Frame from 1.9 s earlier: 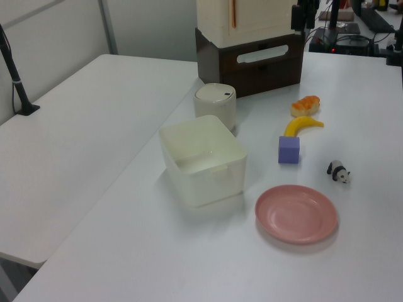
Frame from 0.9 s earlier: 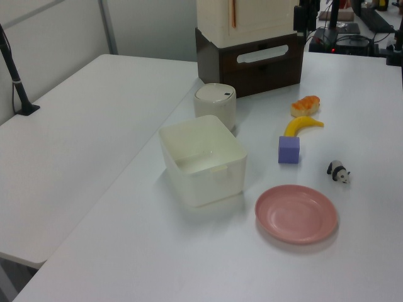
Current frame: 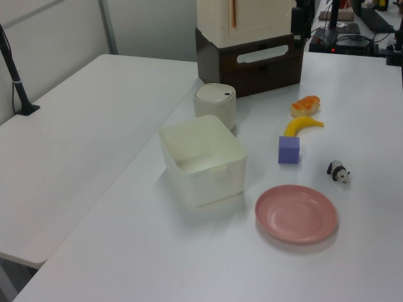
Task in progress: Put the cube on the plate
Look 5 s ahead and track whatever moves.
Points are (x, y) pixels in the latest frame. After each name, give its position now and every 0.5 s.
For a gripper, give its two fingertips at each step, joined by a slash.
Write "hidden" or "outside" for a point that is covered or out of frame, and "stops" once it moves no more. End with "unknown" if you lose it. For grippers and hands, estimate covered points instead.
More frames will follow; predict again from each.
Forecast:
gripper: (307, 39)/(299, 48) (308, 38)/(300, 48) (315, 35)/(307, 45) (322, 21)/(313, 30) (322, 22)/(313, 31) (322, 23)/(313, 32) (307, 42)/(300, 53) (300, 73)/(296, 89) (296, 105)/(296, 123) (298, 128)/(299, 147) (298, 134)/(301, 153)

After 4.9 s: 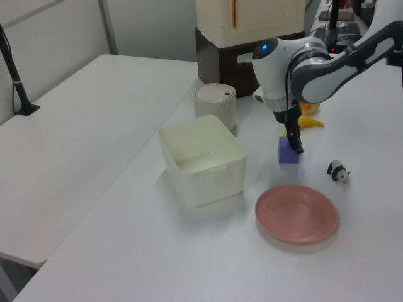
purple cube: (289, 150) (288, 149) (288, 149) (285, 148) (280, 143) (282, 149) (288, 168) (297, 189) (317, 199) stops
gripper: (298, 132)/(300, 152) (299, 141)/(300, 152) (299, 142)/(299, 152) (298, 142)/(297, 153) (292, 135)/(290, 146) (295, 137)/(296, 149) (299, 159)/(300, 172) (306, 176)/(307, 193) (305, 167)/(307, 196) (299, 149)/(297, 177) (292, 69)/(282, 87)

